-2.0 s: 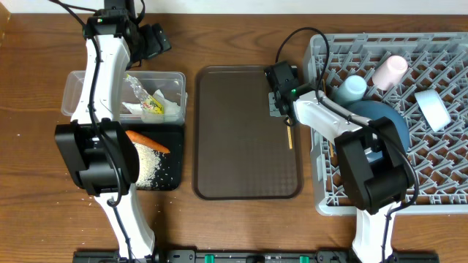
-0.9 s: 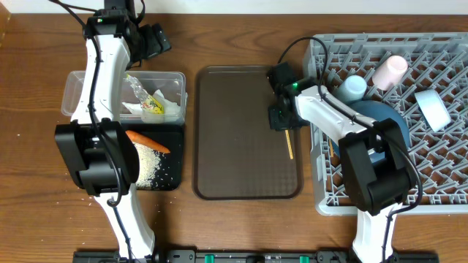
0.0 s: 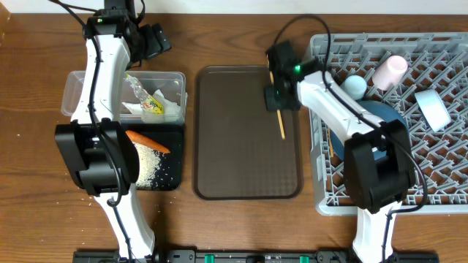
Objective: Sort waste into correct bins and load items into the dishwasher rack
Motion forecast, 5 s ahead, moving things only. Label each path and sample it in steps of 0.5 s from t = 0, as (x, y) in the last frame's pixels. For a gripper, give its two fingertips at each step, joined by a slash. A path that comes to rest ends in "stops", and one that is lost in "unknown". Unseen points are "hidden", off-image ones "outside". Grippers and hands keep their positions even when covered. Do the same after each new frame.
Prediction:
wooden chopstick: (276, 100) (313, 75) (328, 77) (325, 88) (324, 93) stops
robot's right gripper: (278, 100)/(278, 100) (316, 80)/(316, 80) (329, 81)/(329, 81) (327, 81)/(331, 81) (312, 76)/(342, 78) (305, 76)/(339, 79) (307, 74)/(341, 76) outside outside (376, 124)/(440, 110) (349, 137)/(399, 130)

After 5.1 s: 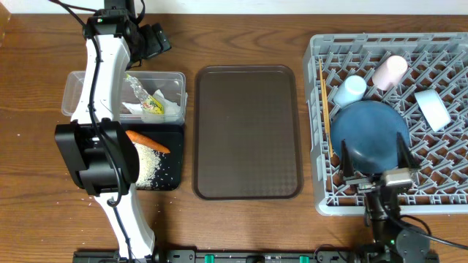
robot's left gripper: (133, 59)/(164, 46) (133, 59)/(164, 46) (133, 59)/(164, 46) (133, 59)/(164, 46) (133, 59)/(164, 46) (133, 59)/(164, 46) (134, 47)/(168, 34) (109, 63)/(152, 52) (118, 107)/(158, 98) (131, 139)/(165, 131) (135, 156)/(168, 149)
robot's right gripper: (345, 141)/(393, 134) (338, 150)/(380, 147) (344, 150)/(387, 147) stops

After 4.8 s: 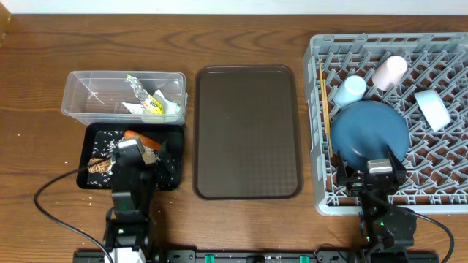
robot's left gripper: (134, 151)/(167, 144) (136, 160)/(169, 153) (137, 156)/(172, 153) stops

